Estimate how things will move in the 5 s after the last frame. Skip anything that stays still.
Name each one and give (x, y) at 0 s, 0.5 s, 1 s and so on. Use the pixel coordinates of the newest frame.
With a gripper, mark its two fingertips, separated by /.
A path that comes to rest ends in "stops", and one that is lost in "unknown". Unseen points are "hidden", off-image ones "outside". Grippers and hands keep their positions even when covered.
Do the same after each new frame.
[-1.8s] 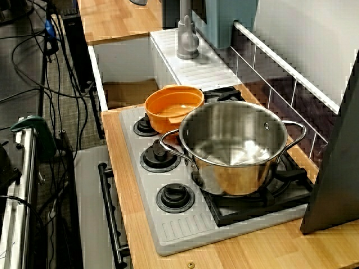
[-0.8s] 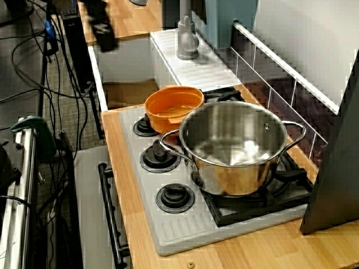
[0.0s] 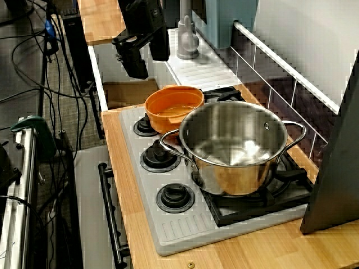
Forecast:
orange pot: (174, 110) (174, 110) (174, 110) (174, 110) (174, 110) (174, 110) (174, 110) (174, 110) (173, 112) (174, 112) (179, 94)
black robot gripper: (141, 77)/(162, 59) (137, 82)/(170, 71) (138, 89)/(171, 77) (139, 96)/(173, 84) (144, 105)/(179, 95) (154, 117)/(187, 105) (146, 112)/(178, 101) (140, 120)/(171, 110) (140, 135)/(167, 122) (144, 133)/(161, 120) (150, 106)/(160, 97)

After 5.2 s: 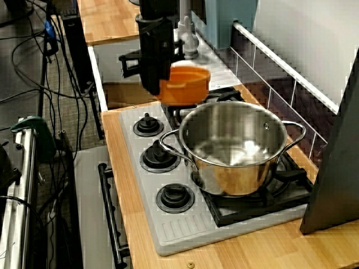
orange pot: (181, 85) (191, 81) (202, 78) (216, 82) (219, 92) (210, 95) (207, 95) stops
black robot gripper: (153, 93)/(161, 87) (164, 90)/(172, 84) (176, 88)/(184, 82) (192, 93)/(200, 86) (196, 101)/(204, 94) (188, 103)/(197, 97) (161, 97)/(179, 89) (137, 92)/(166, 86) (141, 88)/(176, 84) (148, 73)/(184, 69) (158, 68)/(192, 63)

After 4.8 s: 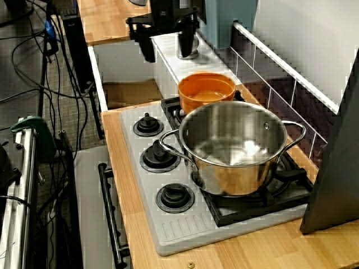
orange pot: (206, 95) (206, 95) (206, 95) (206, 95) (206, 95) (206, 95) (206, 95) (207, 94) (203, 91) (195, 76) (192, 58)
black robot gripper: (151, 61)/(186, 56) (168, 76)/(196, 71) (179, 78)/(188, 78) (176, 82)/(189, 81) (160, 81)/(192, 78) (163, 86)/(196, 84) (164, 96)/(197, 95) (171, 97)/(191, 94) (171, 93)/(184, 88) (163, 76)/(175, 72) (156, 59)/(169, 55)

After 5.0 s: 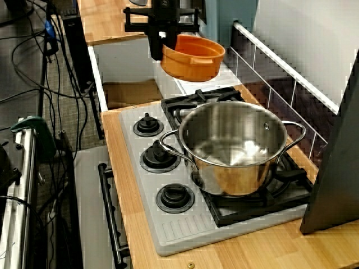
orange pot: (192, 58) (209, 67) (225, 76) (236, 82) (224, 74) (211, 66) (211, 47) (214, 24) (217, 2) (219, 6) (210, 26)
black robot gripper: (156, 59)/(169, 55) (171, 67)/(185, 63) (186, 75)/(200, 71) (196, 80)/(210, 76) (186, 74)/(200, 69) (176, 67)/(189, 63) (176, 49)/(189, 45) (178, 28)/(191, 23) (181, 7)/(193, 2) (189, 14)/(198, 7) (182, 31)/(191, 25)

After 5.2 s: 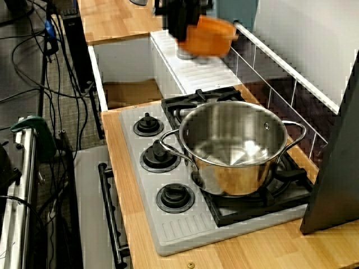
orange pot: (205, 36) (200, 54) (204, 58) (207, 64) (211, 71) (217, 82) (218, 87) (216, 94) stops
black robot gripper: (178, 40)/(187, 34) (171, 60)/(182, 54) (175, 65)/(186, 58) (178, 72)/(189, 65) (183, 77)/(194, 71) (188, 88)/(200, 82) (190, 93)/(202, 86) (185, 94)/(203, 90) (177, 91)/(204, 86) (176, 86)/(201, 81) (179, 83)/(200, 77)

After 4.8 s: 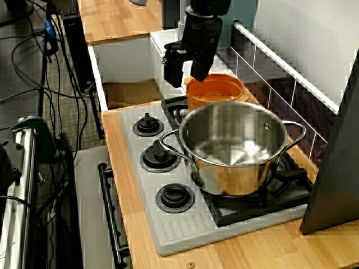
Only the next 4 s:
black robot gripper: (176, 86)/(198, 80) (185, 78)/(203, 71) (194, 71)/(208, 62) (187, 71)/(196, 62) (185, 68)/(189, 57) (189, 69)/(187, 58) (194, 71)/(185, 59) (198, 73)/(188, 61) (202, 77)/(192, 65)

